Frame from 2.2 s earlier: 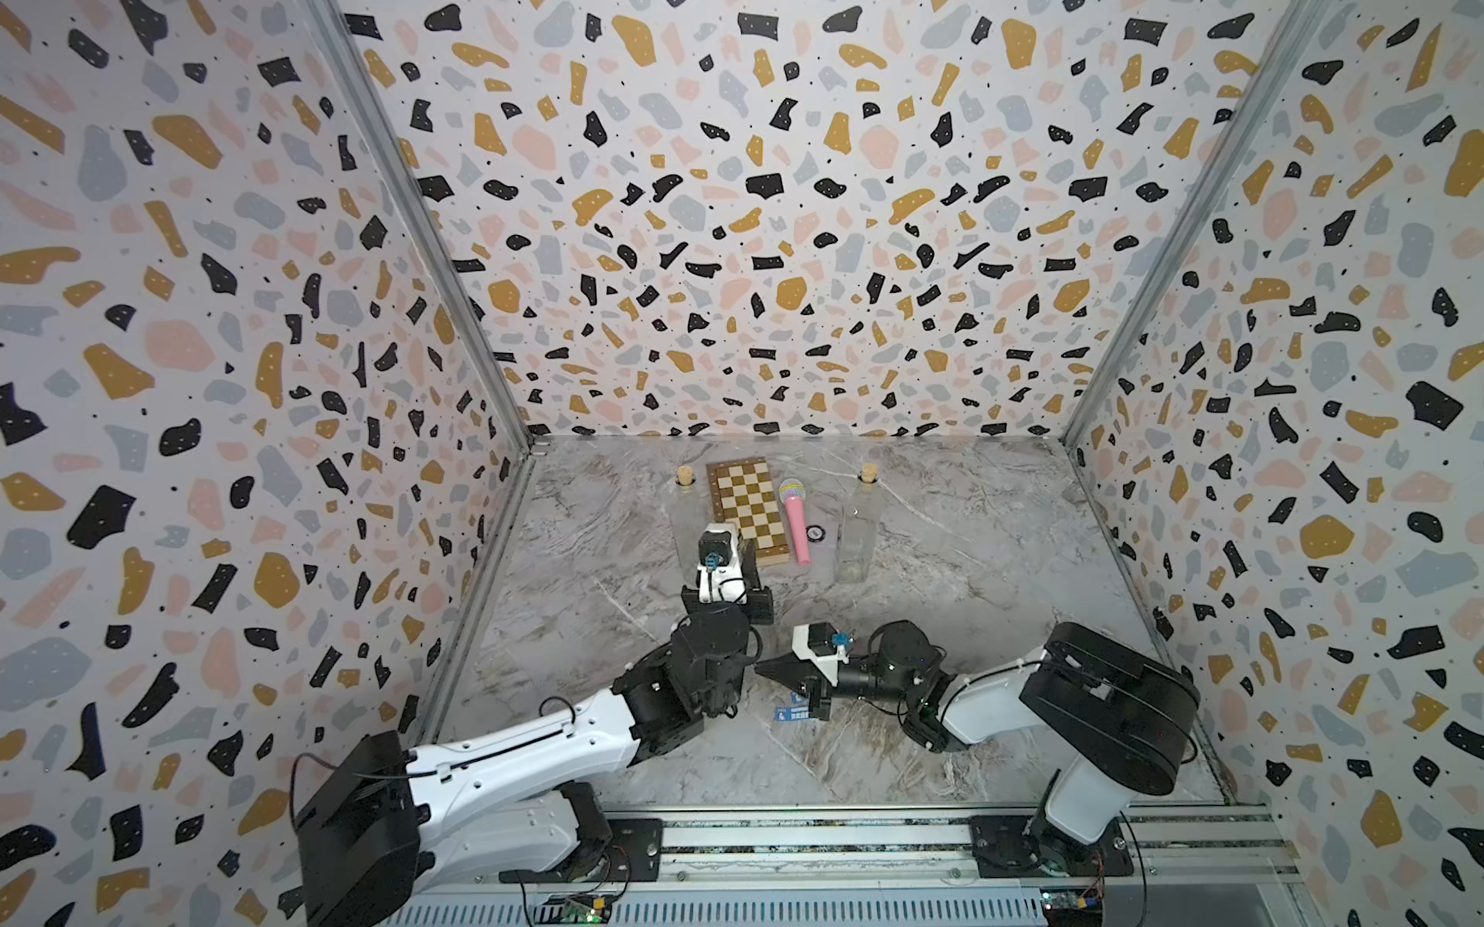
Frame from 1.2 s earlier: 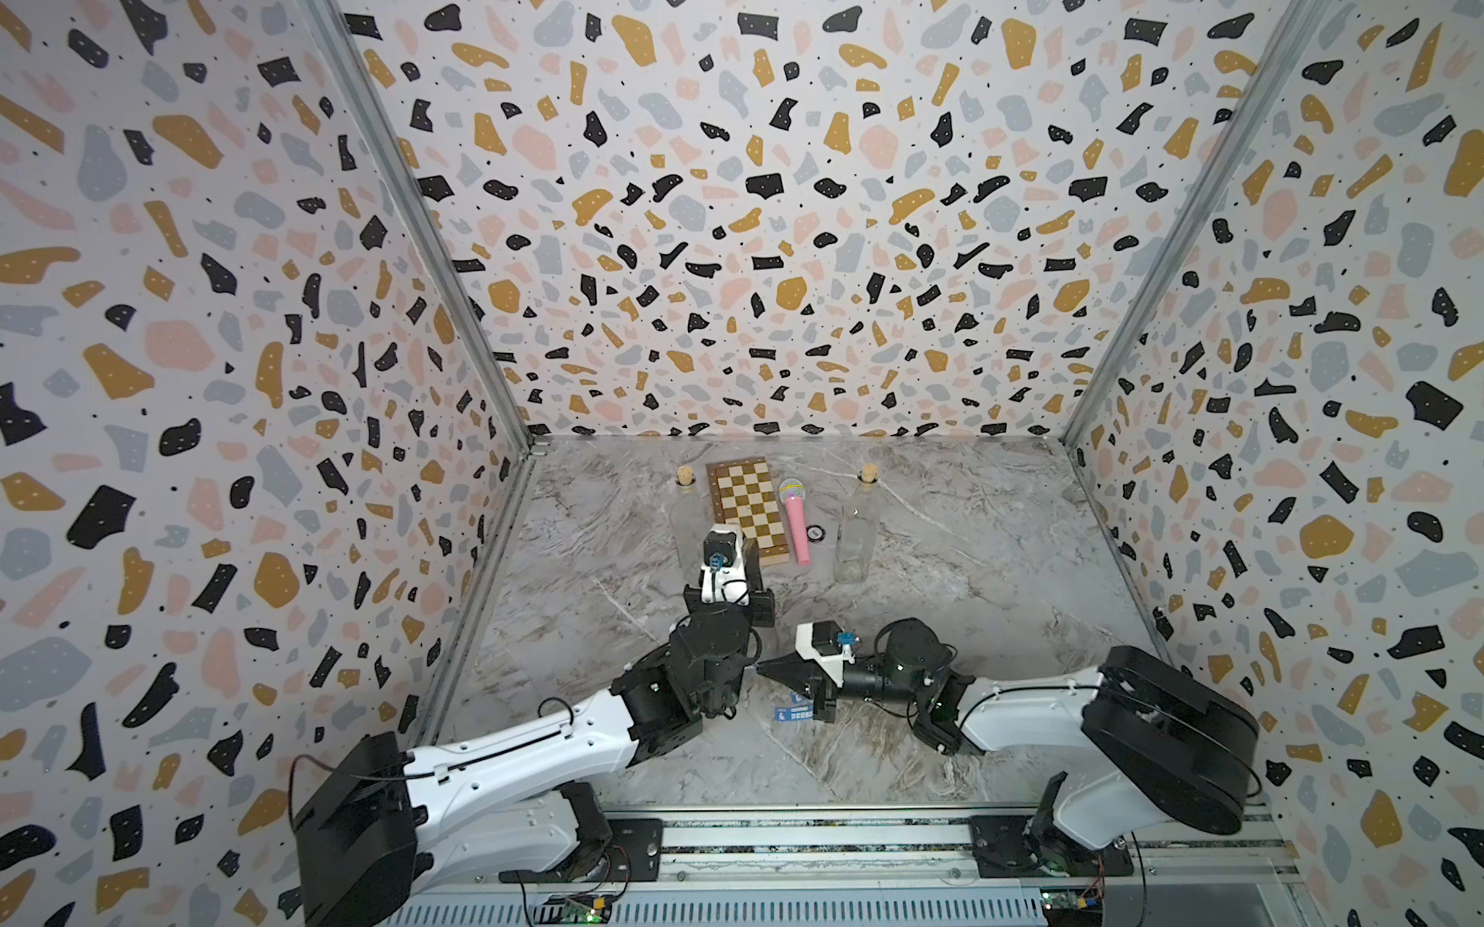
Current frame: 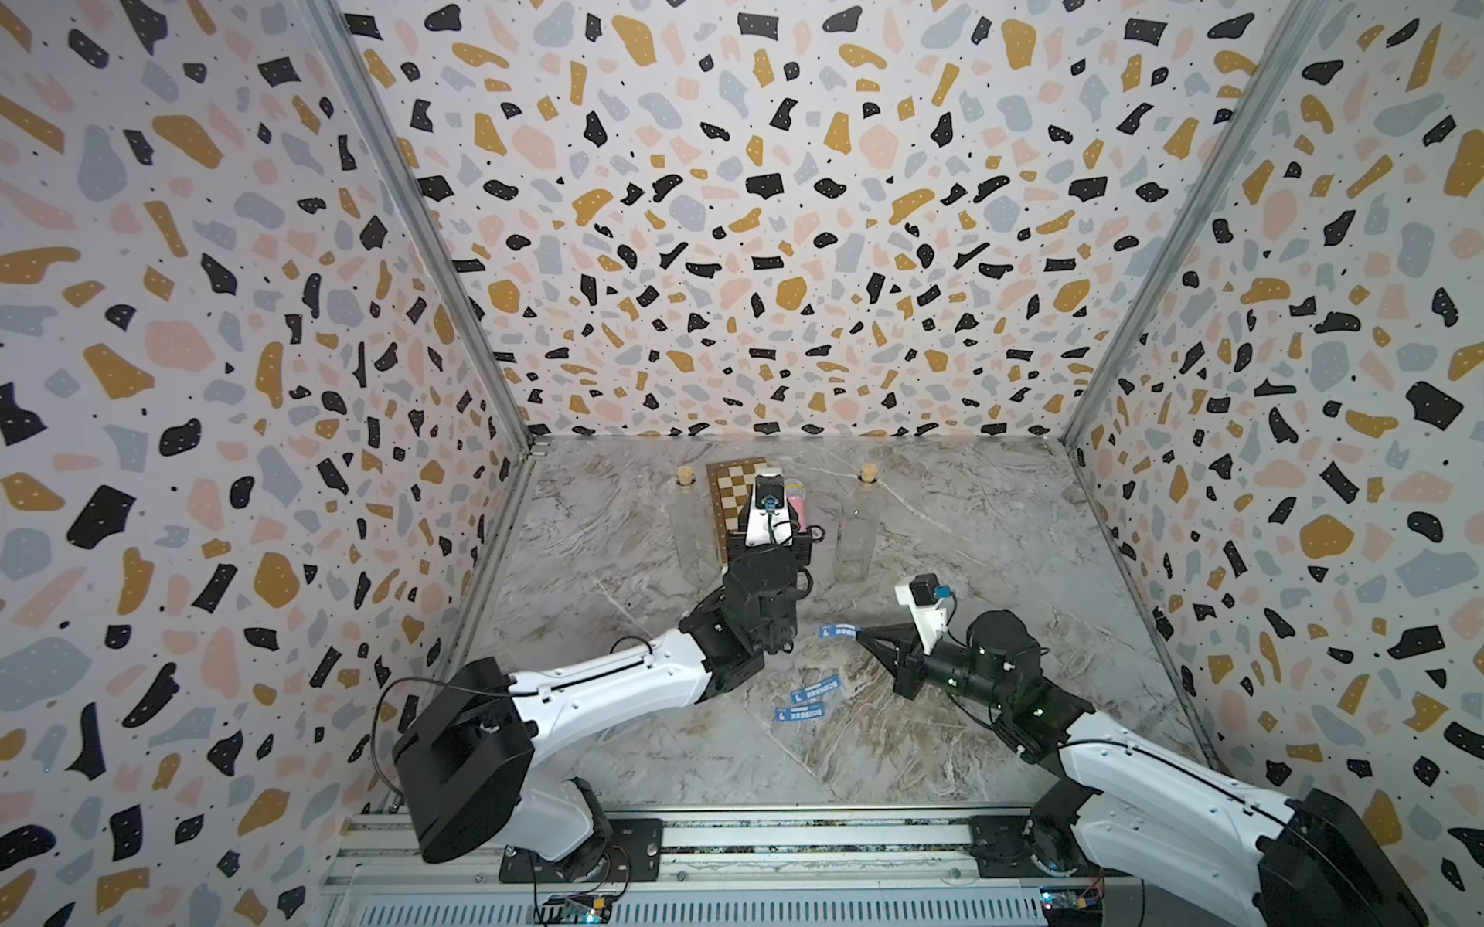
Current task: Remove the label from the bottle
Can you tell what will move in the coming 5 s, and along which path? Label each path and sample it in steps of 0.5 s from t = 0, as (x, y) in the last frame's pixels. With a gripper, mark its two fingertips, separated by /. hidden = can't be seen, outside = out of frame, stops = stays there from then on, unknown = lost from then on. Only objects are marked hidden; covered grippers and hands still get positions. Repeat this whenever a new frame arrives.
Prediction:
small blue label: (837, 630) (831, 640) (828, 645) (825, 647) (823, 646) (823, 645) (821, 644) (820, 646) (819, 652) (820, 657) (817, 666)
robot's left gripper: (758, 488)/(778, 488) (761, 486)/(781, 485) (764, 476)/(784, 475) (758, 476)/(777, 474) (758, 476)/(777, 474) (759, 476)/(778, 474) (762, 480)/(785, 477) (759, 487)/(795, 483) (751, 492)/(802, 488) (740, 524)/(795, 537) (765, 613)/(807, 635)
robot's right gripper: (858, 635)/(858, 634) (851, 642)/(851, 642) (848, 648)/(849, 648) (845, 647)/(846, 646) (844, 645)/(844, 645) (843, 644)/(844, 644) (843, 644)/(843, 644) (843, 645)/(843, 645) (841, 649)/(841, 649) (843, 654)/(843, 654) (836, 669)/(837, 668)

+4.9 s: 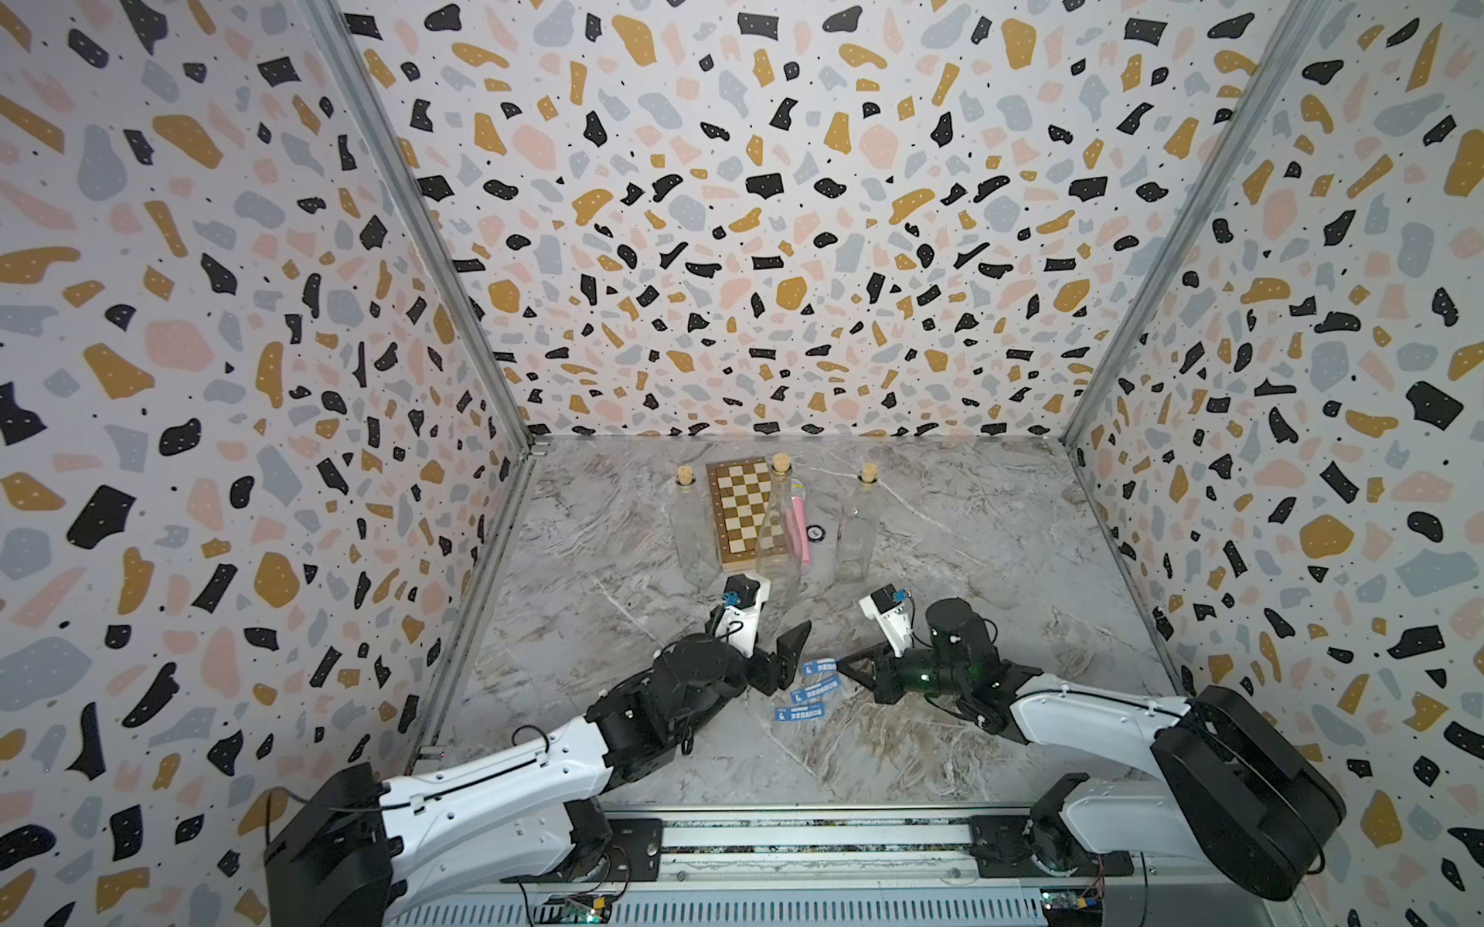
robot's left gripper: (765, 601)/(808, 623) (770, 641)/(808, 660) (776, 647)/(811, 662) (777, 654)/(804, 664) (785, 661)/(811, 671) (794, 666)/(817, 675) (800, 672)/(814, 678) stops

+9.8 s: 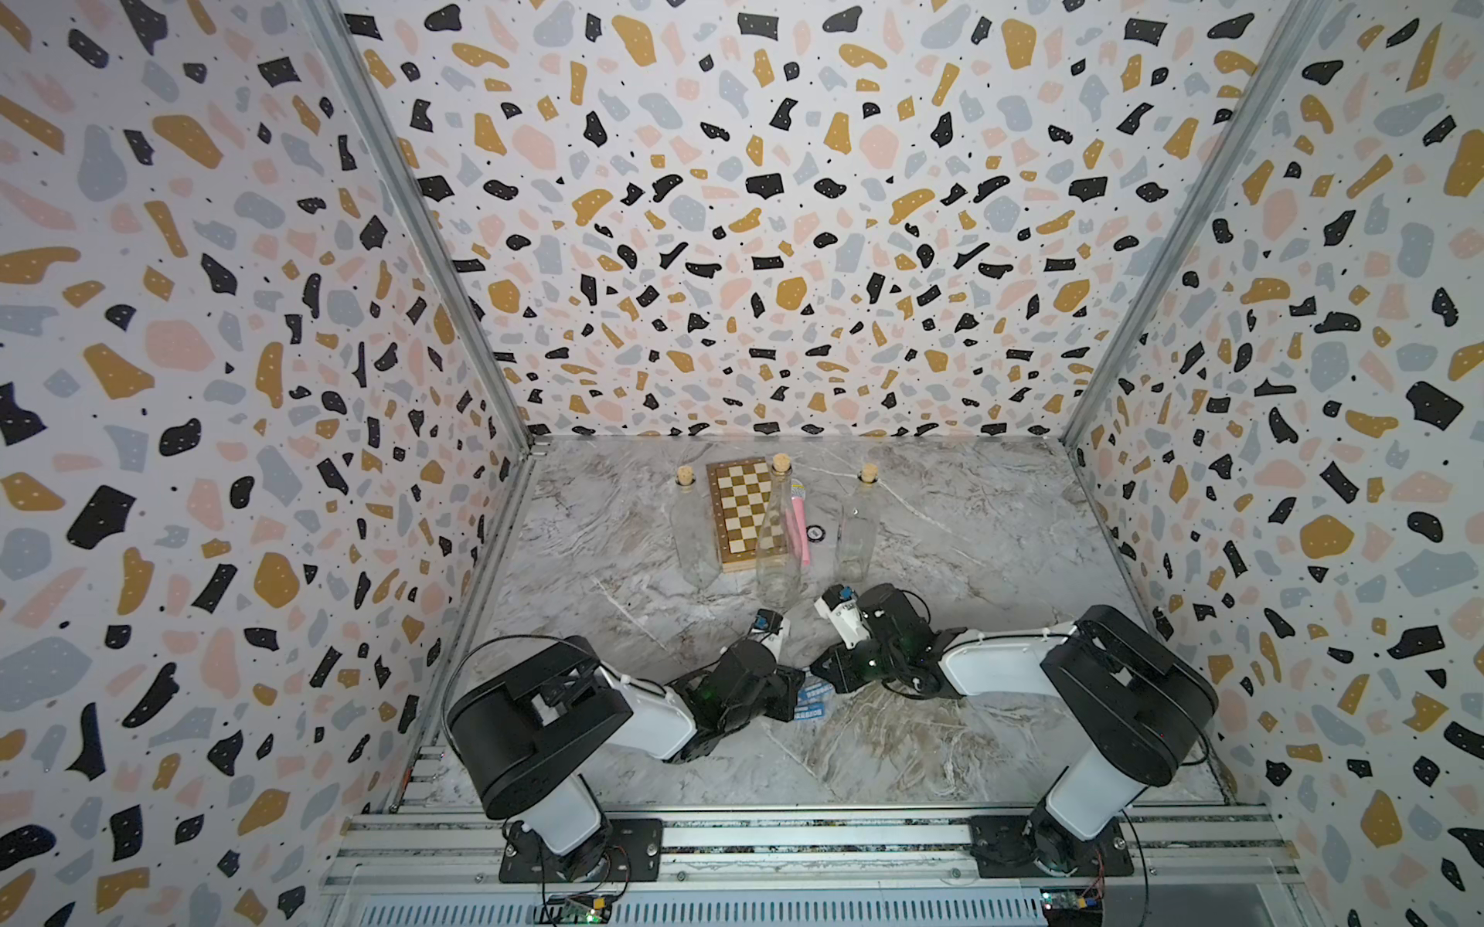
robot's left gripper: (797, 676)/(804, 678) (797, 676)/(804, 678) (794, 678)/(801, 680) (785, 673)/(794, 676) (773, 671)/(784, 673) (768, 672)/(780, 675) (738, 655)/(760, 660) (692, 654)/(727, 662) (680, 644)/(725, 654) (654, 600)/(712, 615) (580, 579)/(637, 583)
robot's right gripper: (811, 670)/(814, 668) (815, 665)/(818, 664) (810, 667)/(814, 665) (807, 673)/(810, 672) (795, 675)/(798, 674) (790, 677)/(793, 675) (805, 609)/(813, 603) (873, 596)/(892, 587) (907, 592)/(942, 582) (958, 569)/(1001, 564) (974, 571)/(1014, 568)

